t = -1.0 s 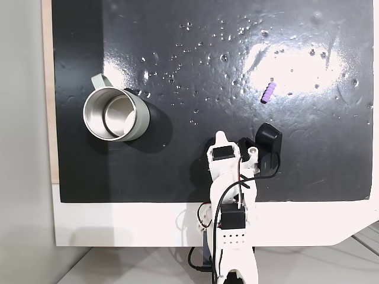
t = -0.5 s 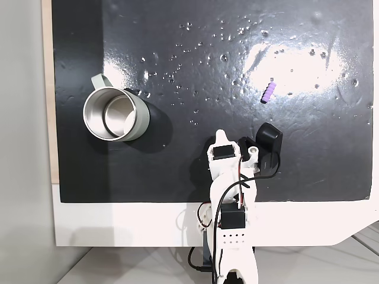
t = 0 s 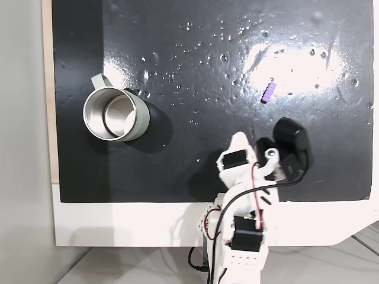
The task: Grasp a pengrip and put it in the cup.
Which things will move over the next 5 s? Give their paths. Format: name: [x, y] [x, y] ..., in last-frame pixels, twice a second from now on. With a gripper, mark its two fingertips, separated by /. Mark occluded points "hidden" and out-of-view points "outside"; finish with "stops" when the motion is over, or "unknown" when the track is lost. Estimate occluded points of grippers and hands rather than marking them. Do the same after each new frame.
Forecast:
purple pen grip: [268, 93] [268, 93] [268, 93] hidden hidden hidden hidden hidden hidden [130, 101] [115, 103]
gripper: [245, 135]/[245, 135] [264, 119]/[260, 112] [281, 108]/[268, 98] [280, 104]/[263, 92] [281, 100]/[264, 88] [279, 100]/[268, 91] [280, 98]/[279, 98] [252, 88]/[251, 87] [166, 100]/[165, 99] [126, 106]/[125, 105] [112, 107]/[110, 105]

